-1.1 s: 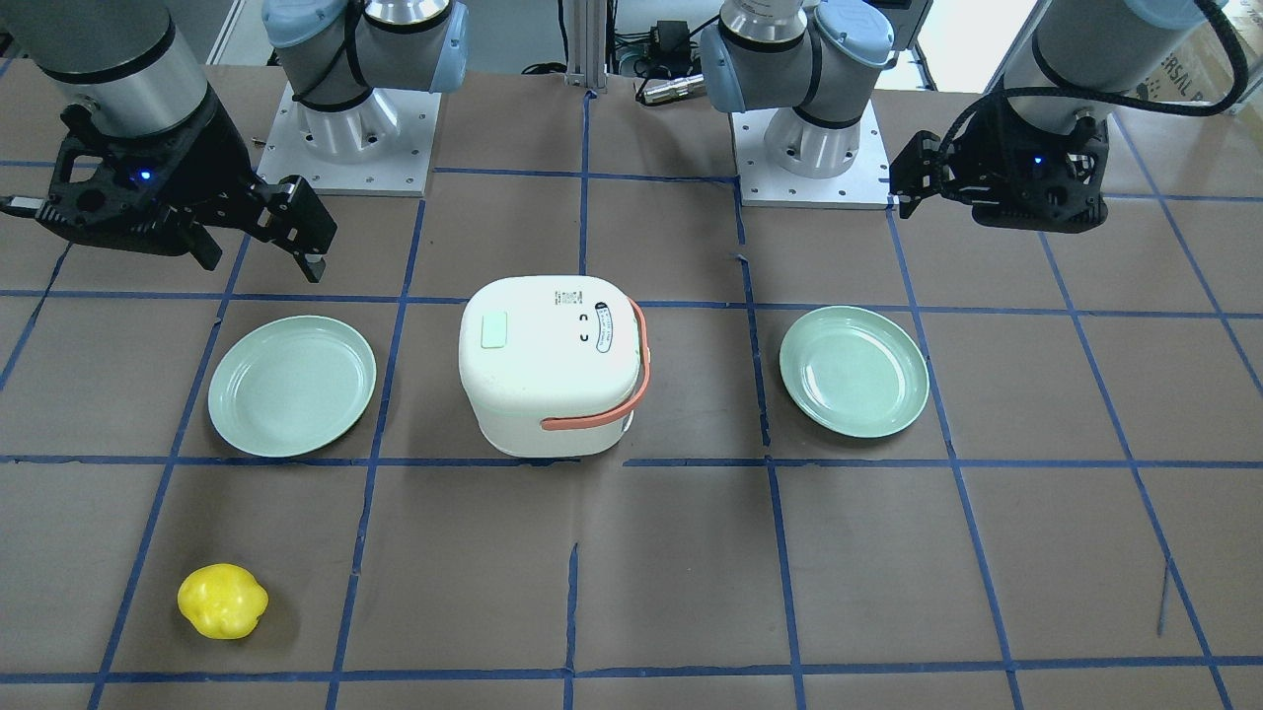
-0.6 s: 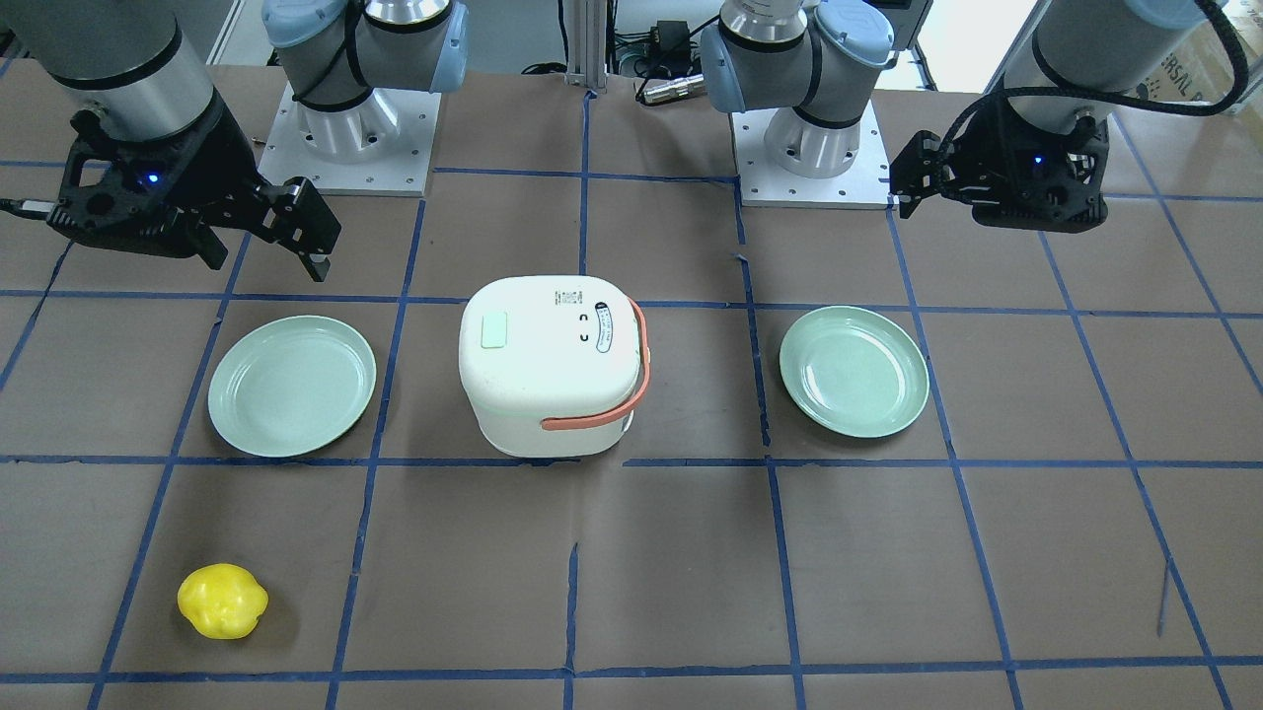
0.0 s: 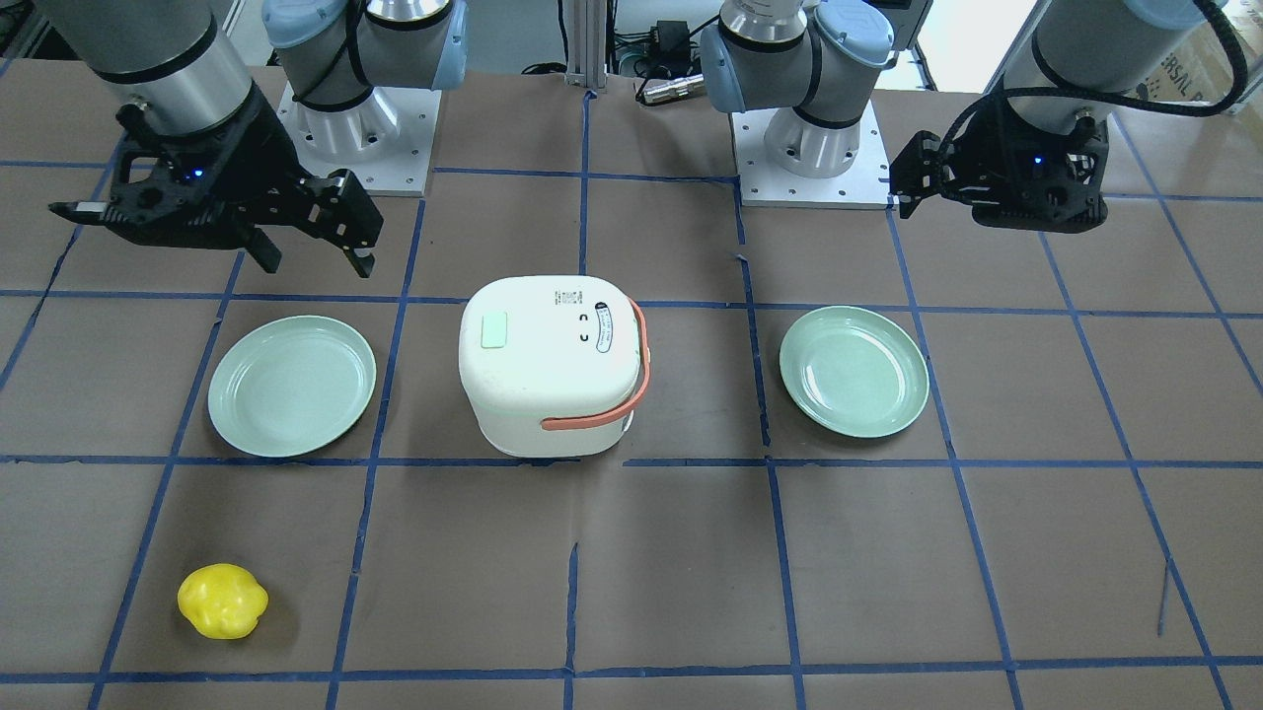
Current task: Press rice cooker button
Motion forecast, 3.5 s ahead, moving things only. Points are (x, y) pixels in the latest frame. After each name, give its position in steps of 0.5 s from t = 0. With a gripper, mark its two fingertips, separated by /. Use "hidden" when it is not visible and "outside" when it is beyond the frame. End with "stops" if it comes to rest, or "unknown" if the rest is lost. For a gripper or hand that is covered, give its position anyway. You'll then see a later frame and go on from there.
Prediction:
white rice cooker lid: (549, 343) (549, 343) (549, 343) (549, 342) (549, 341) (554, 336) (589, 314) (624, 291)
left gripper: (367, 274)/(270, 270) (418, 295)/(356, 292) (470, 316)/(442, 315) (500, 329)/(492, 329) (501, 332)/(493, 332) (492, 334)/(478, 334) (431, 322)/(370, 321) (370, 311)/(262, 309)

